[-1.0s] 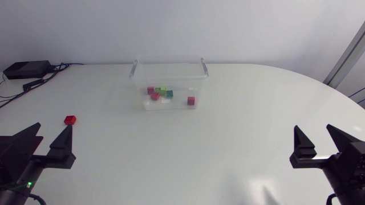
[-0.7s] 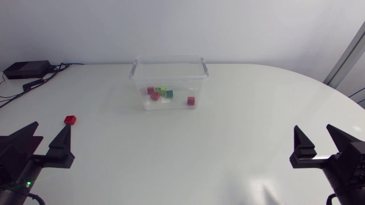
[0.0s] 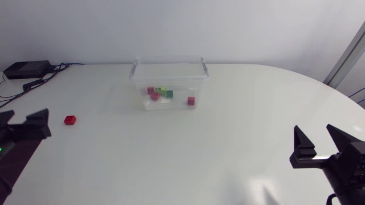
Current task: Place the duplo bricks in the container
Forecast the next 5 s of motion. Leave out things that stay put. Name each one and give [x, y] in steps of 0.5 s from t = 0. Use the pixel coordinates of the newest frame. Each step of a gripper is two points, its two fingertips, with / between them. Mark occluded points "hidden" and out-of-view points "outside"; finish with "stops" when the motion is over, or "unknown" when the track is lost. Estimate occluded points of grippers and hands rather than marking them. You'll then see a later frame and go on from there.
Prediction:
robot's left gripper: [18, 115]/[54, 114] [21, 113]/[51, 112] [45, 124]/[69, 124] [59, 119]/[79, 119] [71, 125]/[84, 123] [71, 125]/[77, 123] [63, 127]/[77, 123] [62, 123]/[81, 118] [64, 119]/[83, 115] [69, 119]/[79, 117] [71, 119]/[78, 117]

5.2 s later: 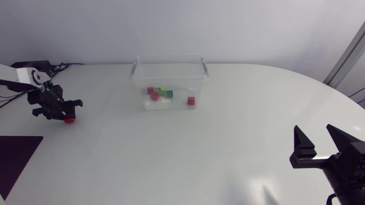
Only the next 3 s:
red duplo brick: [69, 118] [91, 94] [125, 86] [175, 100] [185, 103] stops
dark green duplo brick: [169, 94] [169, 94] [171, 93] [176, 90] stops
robot's left gripper: [70, 120]/[77, 118] [77, 88]/[85, 87] [123, 67]/[131, 68] [117, 61]/[139, 65] [43, 75]/[76, 80] [37, 108]/[71, 112] [46, 125]/[78, 128]

